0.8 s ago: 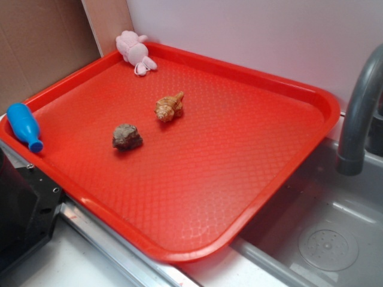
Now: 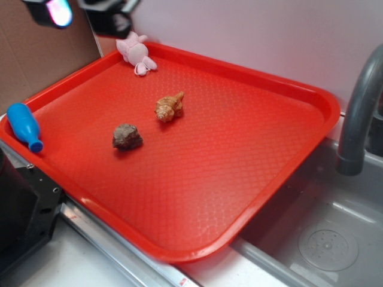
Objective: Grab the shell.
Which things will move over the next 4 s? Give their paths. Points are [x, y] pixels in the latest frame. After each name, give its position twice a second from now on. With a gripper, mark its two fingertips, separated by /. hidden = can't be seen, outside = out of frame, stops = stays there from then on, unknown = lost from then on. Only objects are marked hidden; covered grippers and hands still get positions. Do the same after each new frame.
tan spiral seashell: [169, 108] [169, 108] [169, 108] [173, 104] [177, 100] [177, 100] [177, 100] [180, 92] [174, 48]
robot's right gripper: [74, 25]/[120, 31] [102, 32]/[153, 34] [142, 81]/[186, 83] [165, 123]/[206, 128] [153, 112]/[195, 118] [136, 72]/[182, 68] [163, 94]/[205, 92] [175, 103]/[206, 103] [163, 56]/[193, 56]

